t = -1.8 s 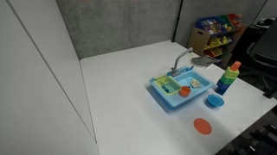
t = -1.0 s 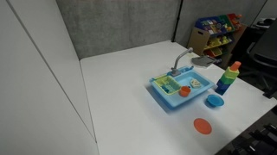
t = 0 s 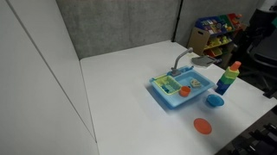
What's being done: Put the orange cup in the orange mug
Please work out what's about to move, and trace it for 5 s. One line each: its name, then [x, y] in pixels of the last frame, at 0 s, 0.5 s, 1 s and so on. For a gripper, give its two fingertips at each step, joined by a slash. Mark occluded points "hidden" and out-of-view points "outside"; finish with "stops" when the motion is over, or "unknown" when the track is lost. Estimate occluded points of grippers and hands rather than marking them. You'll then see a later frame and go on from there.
small orange cup: [235, 66] [235, 66] [235, 66] [235, 66] [235, 66] [235, 66] [235, 66] [236, 61] [230, 66] [224, 71] [217, 77]
gripper: [254, 47]/[236, 51] [256, 45]/[237, 48] [256, 52]/[237, 53] [255, 53]/[236, 54] [253, 58]/[235, 58] [247, 64]/[231, 64] [238, 65]/[230, 65] [238, 60]/[232, 60] [240, 62]/[233, 61] [231, 70]/[225, 71] [218, 75]/[212, 76]

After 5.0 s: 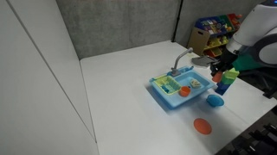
small orange cup: [217, 77] [216, 78] [211, 79] [201, 82] [194, 84] [188, 86] [187, 87] [187, 87] [186, 89] stops
gripper: [218, 75]/[212, 76] [217, 75]/[211, 76] [213, 78]/[207, 79] [201, 79]/[195, 80] [193, 82]/[188, 83] [188, 84]/[183, 85] [187, 84]/[183, 85] [188, 84]/[183, 85] [189, 84]/[182, 85] [193, 79]/[180, 80] [202, 70]/[189, 73]

